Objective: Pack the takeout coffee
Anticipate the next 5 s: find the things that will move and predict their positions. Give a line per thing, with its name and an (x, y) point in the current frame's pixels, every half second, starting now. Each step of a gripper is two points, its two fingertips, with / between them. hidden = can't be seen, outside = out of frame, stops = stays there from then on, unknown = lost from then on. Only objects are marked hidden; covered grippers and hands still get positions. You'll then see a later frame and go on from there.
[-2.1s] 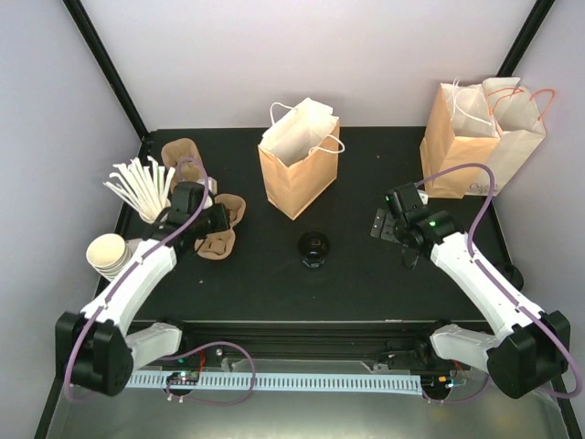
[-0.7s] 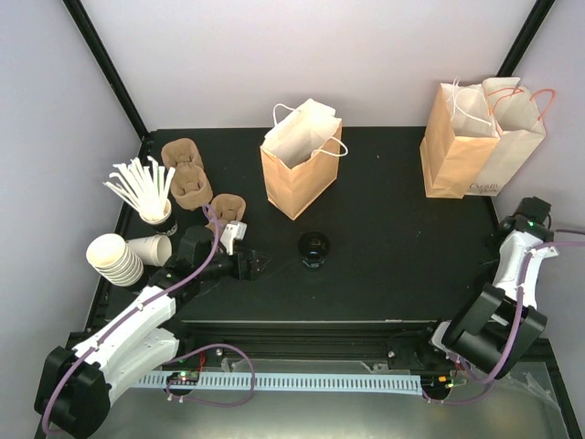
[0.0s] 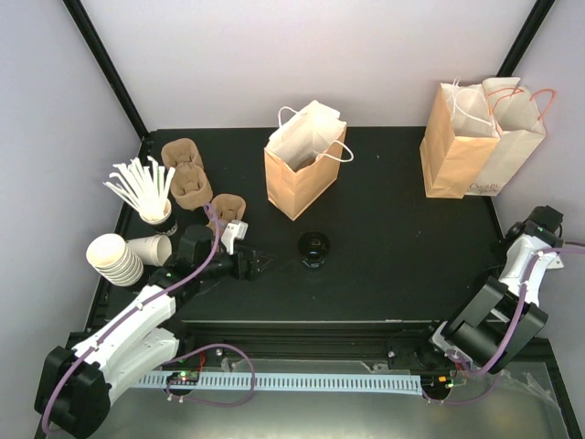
black cup lid: hidden hidden (485, 279) (485, 279) (440, 251) (400, 248) (366, 263) (340, 275) (324, 270) (315, 252) (313, 248)
left gripper: (273, 259)/(271, 264) (273, 259)/(271, 264) (273, 259)/(271, 264) (273, 259)/(271, 264) (273, 259)/(270, 264) (274, 259)/(271, 265) (276, 260)/(274, 265) (279, 260)/(277, 264) (283, 262)/(281, 267) (287, 254)/(285, 258) (285, 250)/(283, 255)
right gripper: (494, 253)/(499, 245) (494, 256)/(500, 248) (485, 272)/(493, 262) (483, 274)/(492, 265) (433, 253)/(438, 239) (393, 254)/(395, 238) (360, 270)/(360, 255) (336, 282)/(334, 268) (321, 277)/(317, 263) (311, 260)/(308, 244) (308, 257)/(304, 241)

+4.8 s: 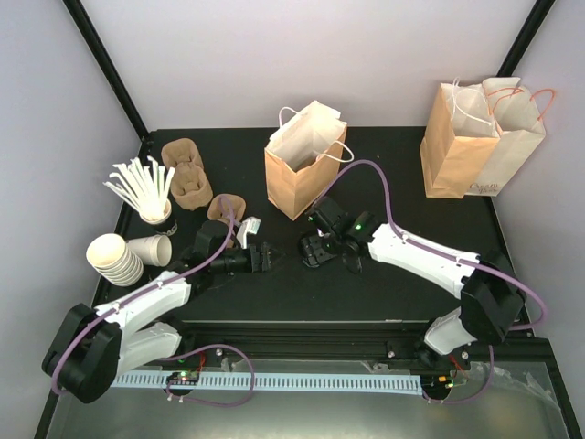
left gripper: (286, 252)/(284, 256) (283, 248)/(282, 252) (283, 248)/(282, 252) (283, 245)/(281, 250) (281, 242)/(280, 247) (280, 236)/(278, 241) (278, 231)/(277, 235) (276, 228)/(274, 233) (275, 226)/(273, 231) (283, 228)/(281, 233) (288, 227)/(287, 231)
right gripper: (309, 257)/(305, 241) (306, 256)/(303, 241) (305, 256)/(301, 241) (302, 258)/(297, 243) (299, 256)/(293, 242) (297, 253)/(292, 238) (300, 247)/(295, 230) (308, 239)/(304, 220) (321, 232)/(318, 215) (318, 239)/(318, 231) (307, 235)/(305, 230)

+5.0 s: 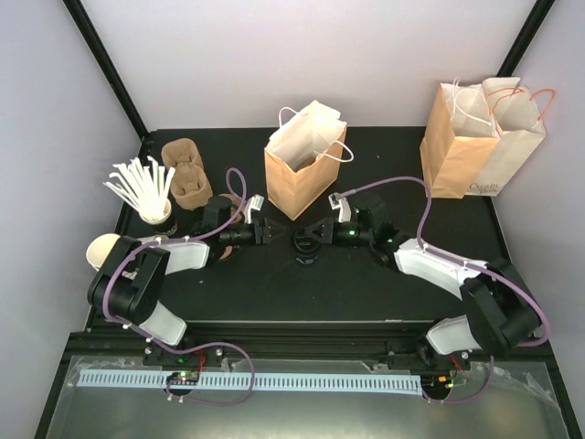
left gripper: (288, 227)/(287, 231) (290, 227)/(289, 232) (293, 229)/(293, 233) (298, 230)/(297, 235) (302, 230)/(302, 234) (302, 228)/(301, 233) (299, 228)/(298, 232) (288, 226)/(287, 231) (284, 229)/(282, 235) (298, 231)/(297, 235) (305, 228)/(304, 232)
right gripper: (306, 235)/(304, 230) (303, 235)/(301, 230) (299, 234)/(297, 229) (302, 233)/(300, 228) (306, 231)/(305, 227) (308, 224)/(307, 219) (321, 223)/(321, 216) (334, 224)/(335, 216) (336, 226)/(336, 218) (324, 225)/(323, 220) (317, 226)/(316, 221)

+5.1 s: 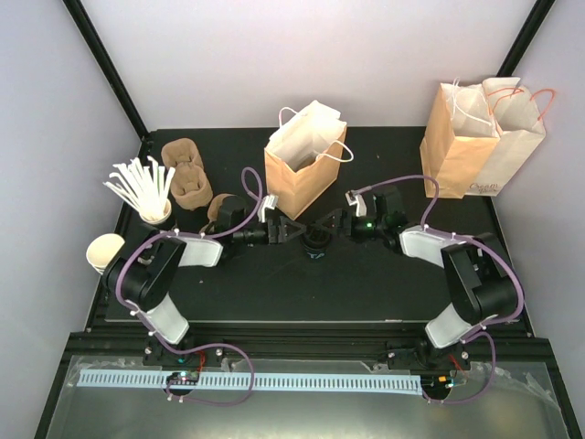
black coffee cup: (316, 242) (317, 243) (318, 246) (319, 253) (323, 260) stops
black cup lid: (316, 235) (317, 236) (319, 240) (320, 247) (323, 254) stops
left gripper: (306, 227)/(305, 231) (313, 228)/(313, 232) (318, 233)/(317, 238) (321, 239)/(320, 244) (320, 248)/(320, 253) (316, 244)/(315, 248) (304, 242)/(302, 246) (296, 241)/(294, 246) (294, 242)/(292, 247) (298, 245)/(296, 249) (301, 246)/(299, 250)
right gripper: (315, 226)/(314, 221) (314, 227)/(313, 223) (315, 230)/(314, 226) (318, 239)/(317, 234) (319, 245)/(318, 241) (324, 237)/(322, 232) (338, 226)/(337, 215) (349, 217)/(349, 202) (352, 222)/(352, 208) (331, 232)/(331, 215) (315, 242)/(315, 225)

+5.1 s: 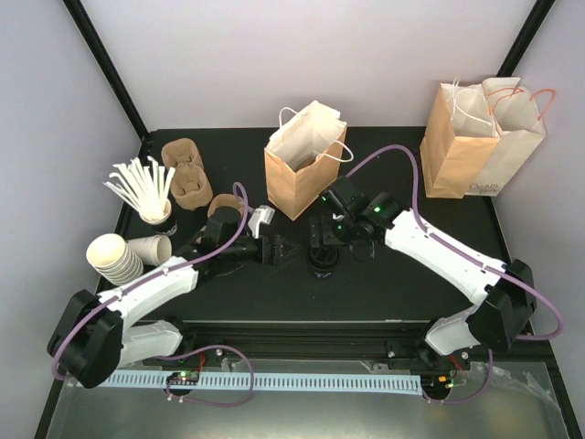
left gripper: (302, 246)/(300, 251) (305, 248)/(304, 252) (306, 249)/(305, 254) (307, 250)/(306, 255) (308, 248)/(307, 252) (309, 248)/(308, 252) (307, 248)/(307, 252) (300, 244)/(299, 249) (291, 239)/(290, 244) (287, 241)/(285, 245) (292, 247)/(290, 252)
right gripper: (313, 243)/(313, 226) (308, 243)/(307, 226) (306, 244)/(305, 227) (305, 245)/(304, 228) (306, 248)/(305, 232) (309, 252)/(308, 236) (308, 252)/(307, 237) (309, 250)/(308, 233) (310, 246)/(310, 229) (310, 249)/(310, 232) (309, 255)/(309, 238)

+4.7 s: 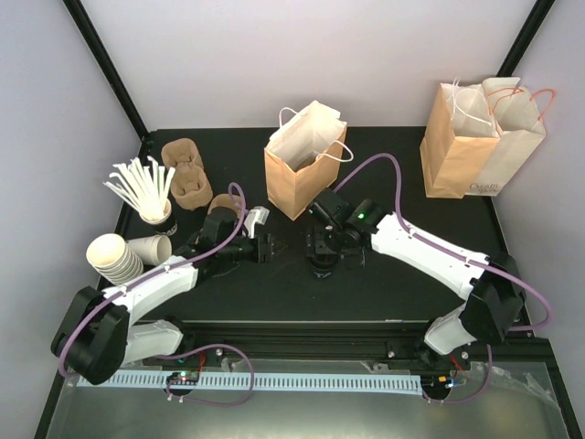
left gripper: (288, 244)/(286, 249) (296, 250)/(294, 254) (299, 249)/(298, 253) (302, 248)/(301, 252) stops

